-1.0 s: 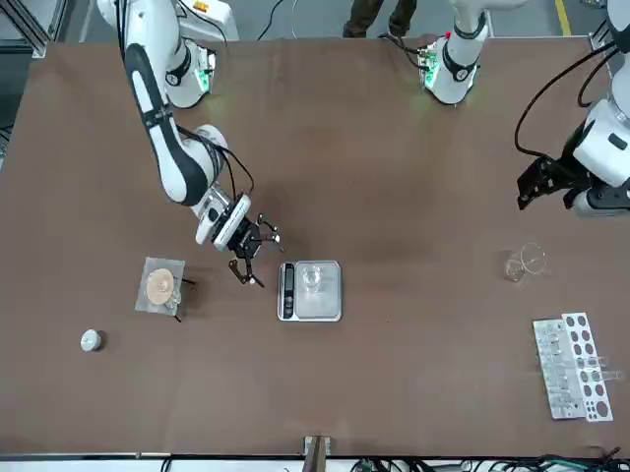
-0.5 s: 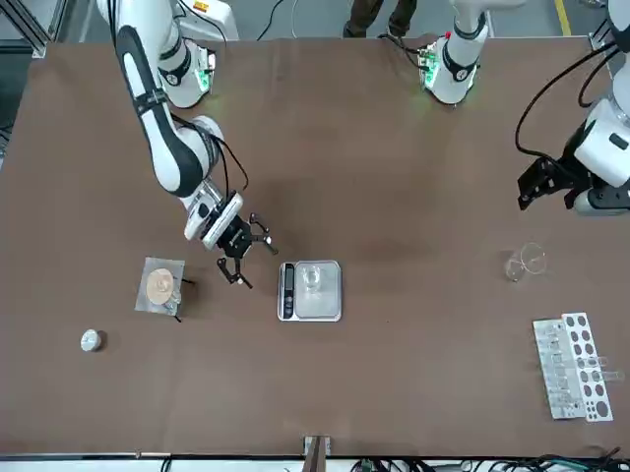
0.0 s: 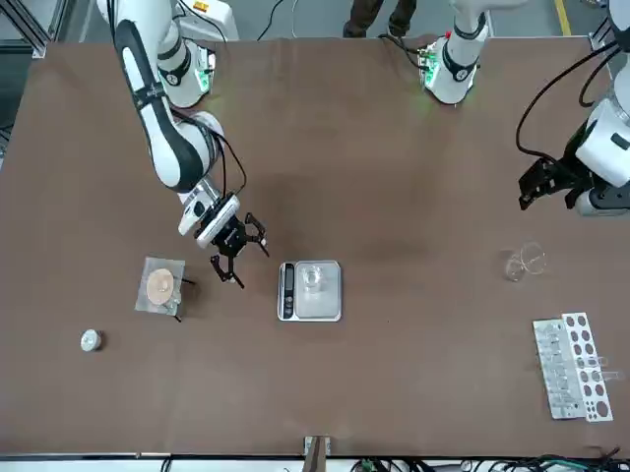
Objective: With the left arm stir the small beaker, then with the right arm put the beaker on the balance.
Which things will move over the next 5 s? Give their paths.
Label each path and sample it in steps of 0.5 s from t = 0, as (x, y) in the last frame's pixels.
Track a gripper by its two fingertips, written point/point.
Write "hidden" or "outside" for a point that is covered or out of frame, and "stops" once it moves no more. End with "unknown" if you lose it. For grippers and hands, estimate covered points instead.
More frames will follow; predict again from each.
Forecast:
left gripper: (269, 257)/(243, 288) (272, 253)/(246, 284) (270, 247)/(244, 281) (269, 244)/(242, 277) (268, 242)/(240, 275) (268, 241)/(239, 273) (262, 238)/(230, 266) (246, 229)/(210, 251) (211, 223)/(172, 232) (157, 219)/(118, 217) (119, 214)/(78, 210)

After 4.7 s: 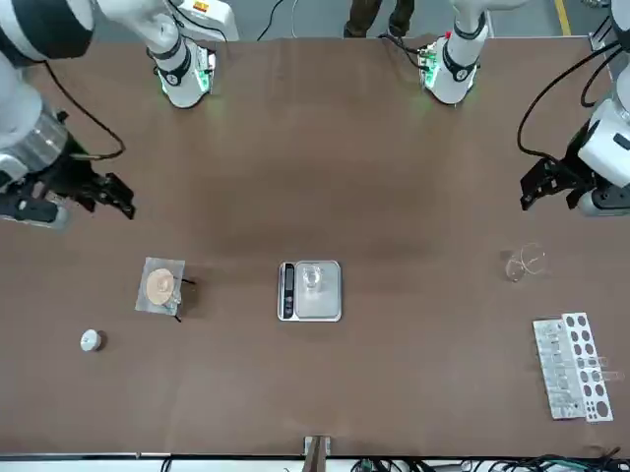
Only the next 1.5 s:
left gripper: (131, 218)/(92, 211) (111, 212)/(69, 209) (93, 211)/(51, 209) (92, 206)/(50, 205)

